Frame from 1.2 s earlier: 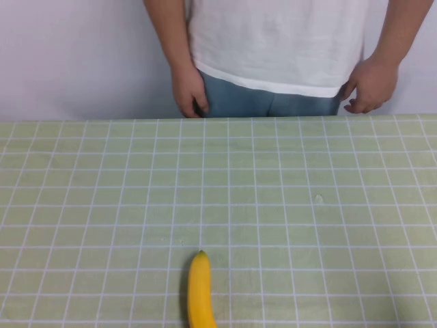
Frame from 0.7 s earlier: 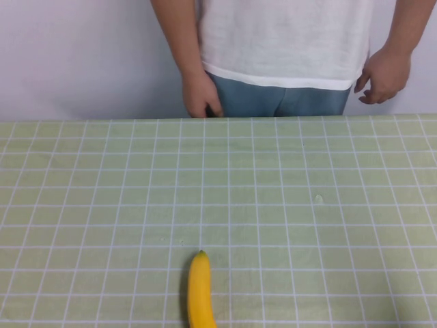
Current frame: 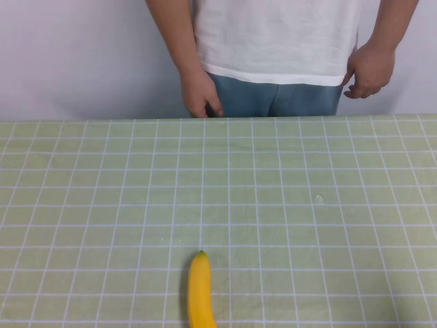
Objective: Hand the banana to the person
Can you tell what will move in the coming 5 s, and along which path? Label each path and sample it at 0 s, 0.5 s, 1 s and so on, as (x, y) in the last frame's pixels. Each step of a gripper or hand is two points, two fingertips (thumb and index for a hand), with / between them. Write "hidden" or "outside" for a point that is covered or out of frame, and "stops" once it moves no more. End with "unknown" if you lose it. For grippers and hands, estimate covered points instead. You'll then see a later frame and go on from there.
yellow banana: (201, 302) (201, 302) (201, 302) (201, 302) (201, 302) (201, 302) (210, 290) (220, 274) (228, 250) (226, 190) (224, 130)
black robot gripper: outside outside outside outside (93, 238)/(100, 217) (174, 265)/(190, 242) (194, 255)/(215, 231) (198, 236)/(224, 211) (201, 210)/(229, 185) (197, 159)/(223, 137) (193, 107)/(216, 89)
human hand on the left: (221, 115)/(208, 120) (222, 115)/(208, 120) (223, 115)/(209, 121) (221, 116)/(208, 121) (220, 116)/(208, 120) (220, 116)/(208, 121) (226, 115)/(225, 119) (232, 113)/(246, 117) (232, 116)/(259, 120) (201, 134)/(237, 144) (171, 152)/(215, 168)

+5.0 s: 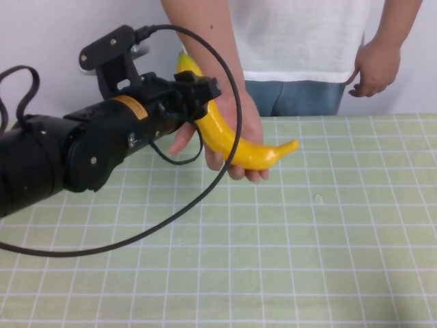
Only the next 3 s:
yellow banana: (224, 130) (227, 121) (225, 119) stops
black robot gripper: (193, 107)/(216, 89) (197, 115)/(210, 94) (115, 171)/(132, 162) (76, 283)/(88, 273) (43, 325)/(54, 309) (26, 323)/(38, 301) outside
human hand on the left: (171, 152)/(215, 168) (180, 158)/(227, 126) stops

